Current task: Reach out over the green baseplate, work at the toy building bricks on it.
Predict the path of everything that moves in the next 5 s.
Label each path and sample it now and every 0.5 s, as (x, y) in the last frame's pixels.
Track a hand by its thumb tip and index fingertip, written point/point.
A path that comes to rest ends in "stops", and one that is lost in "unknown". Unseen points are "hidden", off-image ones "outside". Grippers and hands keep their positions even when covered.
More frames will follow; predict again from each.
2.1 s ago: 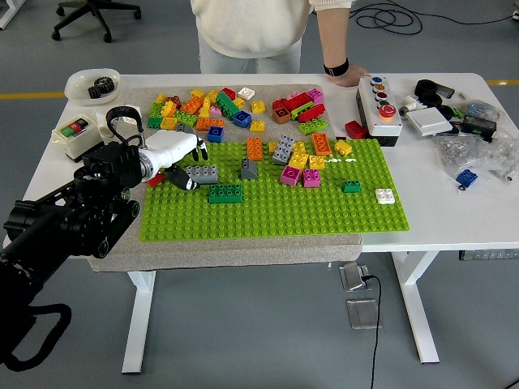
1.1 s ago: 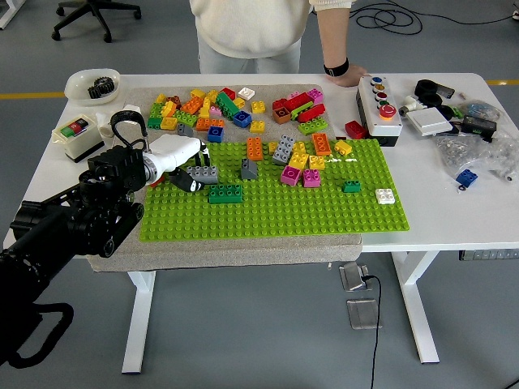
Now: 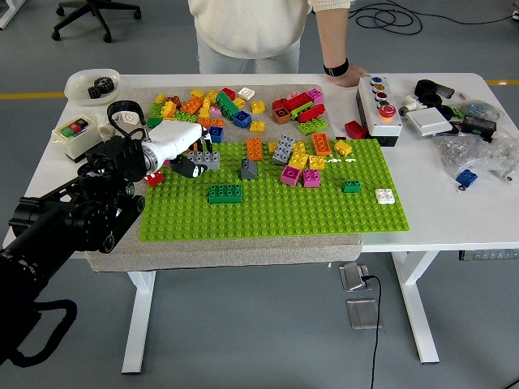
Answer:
gray 2x4 toy brick: (204, 160) (199, 151) (200, 145) (204, 163) (217, 190) (221, 198) (226, 201) (231, 203) stops
white and black robot hand: (206, 168)/(211, 152) (201, 158)/(205, 142) (202, 154)/(206, 136) (207, 172)/(211, 154) (219, 198)/(223, 180) (224, 207)/(228, 189) (230, 210)/(233, 192) (235, 212)/(237, 194) stops
human hand on the left: outside (161, 71)/(140, 71) (150, 75)/(136, 78) stops

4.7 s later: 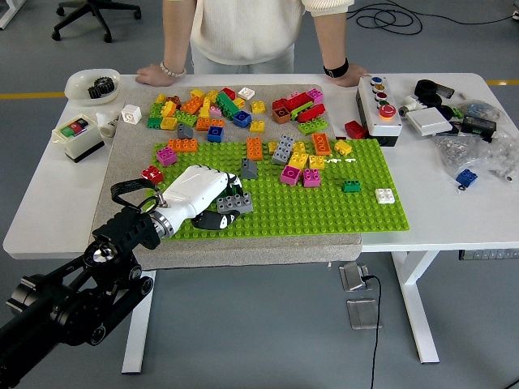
white and black robot hand: (238, 213)/(242, 195) (236, 213)/(240, 195) (232, 213)/(236, 195) (229, 214)/(233, 196) (228, 214)/(233, 195) (229, 215)/(233, 196) (230, 214)/(233, 195) (228, 214)/(232, 194) (221, 218)/(225, 195) (219, 215)/(223, 191) (221, 211)/(225, 187)

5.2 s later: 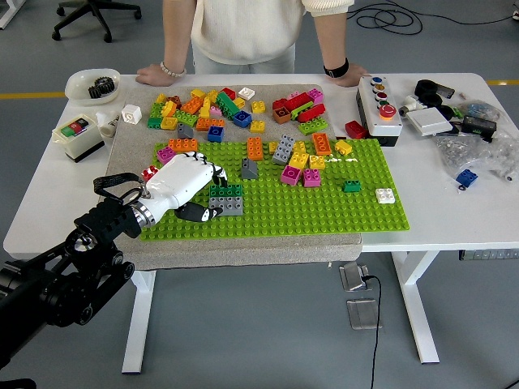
white and black robot hand: (222, 210)/(225, 186) (222, 206)/(226, 182) (221, 204)/(222, 178) (231, 224)/(224, 194) (237, 231)/(226, 199) (238, 232)/(227, 199) (238, 234)/(229, 203) (238, 237)/(230, 203) (237, 242)/(231, 203) (236, 227)/(225, 193) (235, 212)/(223, 178)
human hand on the right: (354, 75)/(367, 73) (354, 75)/(367, 73) (354, 75)/(367, 73) (354, 75)/(367, 73) (354, 75)/(367, 73) (354, 75)/(367, 73) (354, 75)/(367, 73) (354, 75)/(368, 74) (358, 62)/(367, 63) (272, 126)/(297, 150) (254, 139)/(281, 168)

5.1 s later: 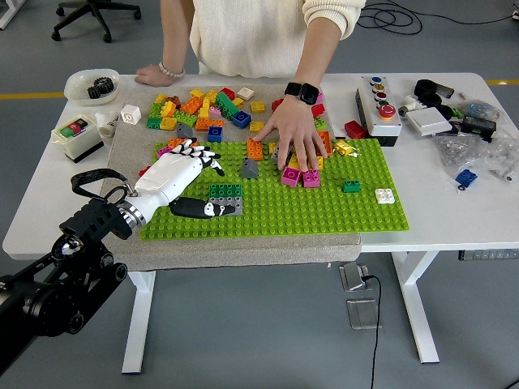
white and black robot hand: (235, 209)/(223, 175) (232, 203)/(219, 170) (226, 198)/(213, 165) (223, 197)/(209, 165) (224, 197)/(210, 167) (227, 188)/(212, 159) (225, 181)/(212, 151) (214, 165)/(205, 138) (172, 121)/(182, 105) (118, 84)/(132, 54) (98, 70)/(113, 43)
human hand on the left: (148, 75)/(135, 79) (149, 75)/(135, 79) (152, 64)/(141, 71) (44, 31)/(37, 40) outside outside outside outside outside outside outside
human hand on the right: (254, 139)/(281, 169) (252, 143)/(279, 169) (257, 116)/(289, 129) (196, 47)/(208, 53) outside outside outside outside outside outside outside

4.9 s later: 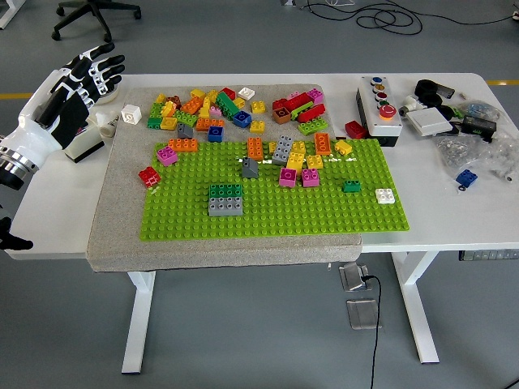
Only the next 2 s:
white and black robot hand: (101, 75)/(114, 45) (86, 50)/(106, 32) (84, 45)/(104, 27) (84, 40)/(102, 23) (83, 37)/(100, 20)

